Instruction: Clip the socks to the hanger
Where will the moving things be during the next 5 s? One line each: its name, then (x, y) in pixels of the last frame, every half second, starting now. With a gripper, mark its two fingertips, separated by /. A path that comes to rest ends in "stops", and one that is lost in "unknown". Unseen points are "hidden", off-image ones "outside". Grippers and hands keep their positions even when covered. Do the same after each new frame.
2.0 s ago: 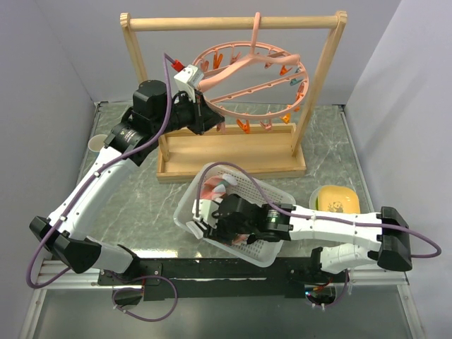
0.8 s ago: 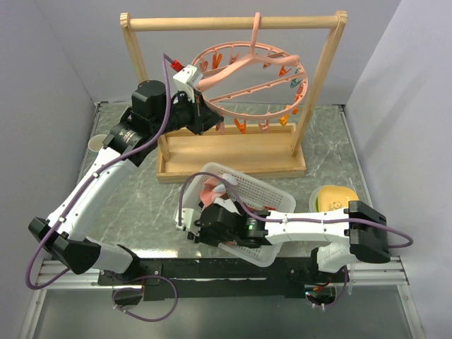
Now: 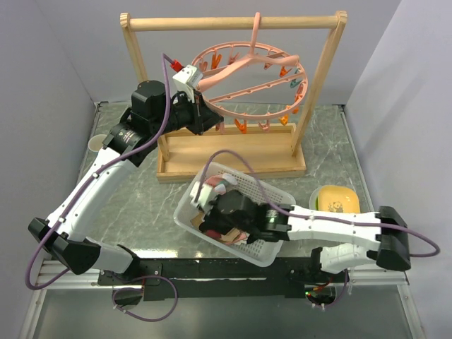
robot's left gripper: (222, 117)/(222, 118) (222, 118)/(223, 118) (224, 119)/(225, 119) (224, 118)/(224, 119) (224, 118)/(224, 119) (222, 117)/(226, 119) (215, 116)/(231, 124) (210, 114)/(221, 117) (200, 108)/(211, 110) (188, 97)/(203, 99) (215, 94)/(230, 107)
robot's right gripper: (204, 205)/(204, 205) (225, 151)/(225, 151) (229, 143)/(229, 143) (231, 139)/(231, 139) (230, 139)/(230, 139) (226, 139)/(226, 139) (222, 137)/(224, 136) (229, 139)/(248, 127) (255, 134)/(275, 126) (256, 129)/(268, 123) (258, 125)/(262, 123)

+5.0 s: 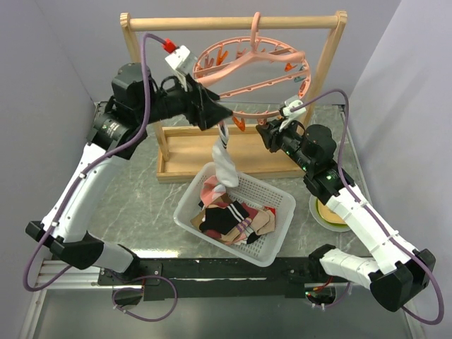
pink round clip hanger: (252, 76) (261, 74) (265, 72) stops
white sock with black stripes: (225, 158) (222, 157) (221, 156) (220, 153) (218, 151) (216, 146) (210, 138) (212, 127) (212, 124) (211, 123) (214, 118)
robot's left gripper: (220, 98)/(233, 111) (253, 131)/(262, 141) (246, 121)/(260, 130) (240, 116)/(257, 122) (230, 112)/(247, 114) (233, 112)/(247, 113) (236, 112)/(243, 112) (239, 110)/(239, 110) (239, 110)/(239, 110) (234, 108)/(234, 108) (231, 107)/(231, 107)
robot's right gripper: (257, 126)/(262, 123) (251, 128)/(255, 126) (250, 130)/(254, 128) (248, 130)/(252, 128) (242, 128)/(245, 126) (237, 126)/(241, 124) (236, 124)/(239, 122) (233, 123)/(236, 121) (229, 128)/(238, 123) (243, 154)/(266, 144) (238, 196)/(255, 188)

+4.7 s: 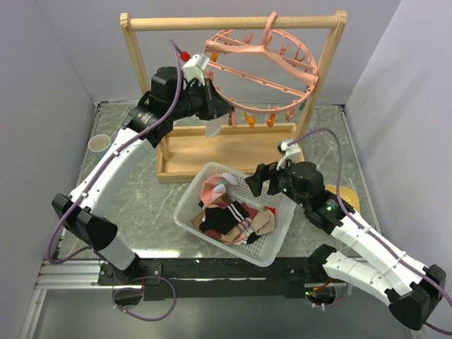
white sock with black stripes: (213, 117) (215, 120) (209, 123) (212, 122) (207, 124) (212, 122) (211, 121) (210, 125) (208, 127) (212, 123) (210, 126)
black sock with white stripes: (223, 218) (223, 218) (223, 218) (223, 218) (223, 218) (223, 218) (222, 213) (225, 195) (231, 169) (229, 163) (227, 164)
robot's right gripper: (246, 178)/(267, 171) (234, 201)/(251, 193) (238, 216)/(252, 211) (240, 215)/(253, 215) (239, 213)/(249, 213) (240, 214)/(251, 215) (244, 207)/(244, 207) (246, 179)/(246, 179) (248, 144)/(248, 144) (242, 142)/(242, 142) (238, 141)/(238, 141)

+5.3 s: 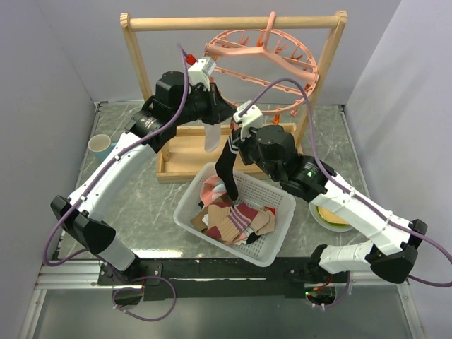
pink round clip hanger: (263, 69) (262, 69) (262, 69) (262, 69) (262, 65) (261, 65) (260, 70) (259, 68) (233, 70) (209, 73) (213, 73)
white sock with black stripes: (212, 125) (210, 127) (211, 125) (212, 129) (212, 124) (210, 120) (209, 123) (209, 126) (180, 136) (157, 144) (185, 136)
black sock with white stripes: (227, 165) (224, 164) (221, 160) (220, 160) (224, 159) (228, 157) (230, 158) (229, 157) (211, 158) (196, 158) (206, 160)
robot's left gripper: (235, 111)/(235, 111) (236, 111)/(236, 112) (234, 111)/(236, 111) (227, 109)/(241, 113) (224, 106)/(234, 108) (203, 89)/(214, 90) (195, 87)/(206, 87) (198, 85)/(214, 91) (204, 91)/(218, 98) (210, 106)/(219, 111) (212, 114)/(221, 118)
robot's right gripper: (238, 140)/(238, 140) (237, 137)/(237, 137) (231, 133)/(231, 133) (231, 133)/(231, 133) (213, 138)/(237, 121) (242, 139)/(270, 124) (258, 139)/(281, 129) (253, 124)/(262, 118) (228, 123)/(233, 119) (212, 127)/(219, 121) (228, 137)/(252, 120)

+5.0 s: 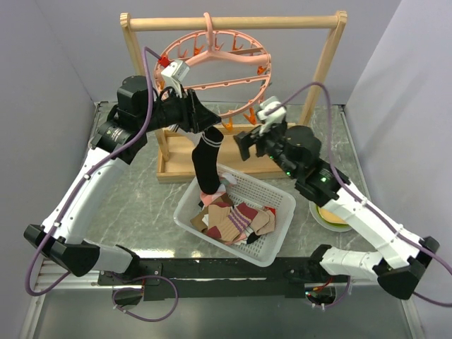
pink round clip hanger: (213, 73) (212, 72) (212, 72) (212, 71) (219, 74) (226, 78) (226, 78) (221, 77) (224, 77) (226, 74) (226, 71)
white sock with black stripes: (188, 136) (183, 141) (179, 147) (173, 150) (179, 146) (186, 142) hidden hidden (181, 143) hidden hidden
robot's left gripper: (212, 114)/(221, 118) (212, 113)/(221, 118) (212, 114)/(220, 118) (211, 114)/(219, 118) (200, 123)/(207, 130) (206, 133)/(212, 139) (193, 116)/(203, 121) (209, 134)/(216, 143) (229, 145)/(236, 152) (211, 126)/(223, 131) (205, 120)/(219, 124)
robot's right gripper: (234, 135)/(259, 119) (244, 130)/(262, 116) (241, 119)/(256, 107) (244, 109)/(247, 107) (259, 104)/(263, 101) (259, 110)/(264, 108) (240, 121)/(244, 119) (229, 120)/(233, 117) (228, 120)/(233, 117) (226, 123)/(235, 117) (226, 132)/(243, 120)

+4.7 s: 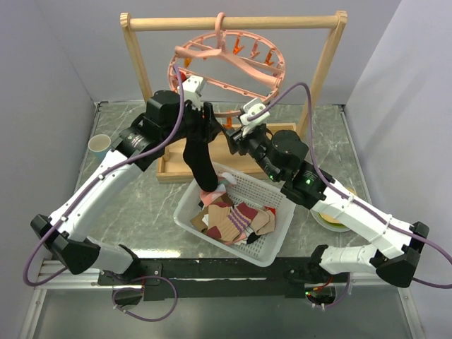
pink round clip hanger: (226, 71) (226, 70) (227, 70) (227, 69) (228, 69) (228, 68) (227, 67) (224, 67) (219, 70) (227, 70) (239, 69)
black sock with white stripes: (199, 157) (200, 159) (200, 160) (200, 159) (199, 157) (198, 155) (198, 155) (195, 153) (186, 147) (189, 145) (189, 143)
robot's left gripper: (207, 122)/(221, 127) (203, 119)/(218, 123) (198, 118)/(214, 121) (196, 117)/(212, 120) (190, 116)/(206, 119) (185, 114)/(201, 116) (183, 113)/(199, 115) (185, 113)/(200, 116) (205, 119)/(216, 126) (220, 129)/(232, 134) (212, 120)/(226, 122)
robot's right gripper: (222, 127)/(237, 116) (236, 135)/(252, 124) (253, 127)/(268, 118) (253, 128)/(263, 119) (254, 123)/(263, 114) (243, 123)/(250, 115) (241, 122)/(243, 119) (235, 125)/(238, 121) (229, 126)/(233, 123) (228, 128)/(232, 125) (223, 132)/(228, 129)

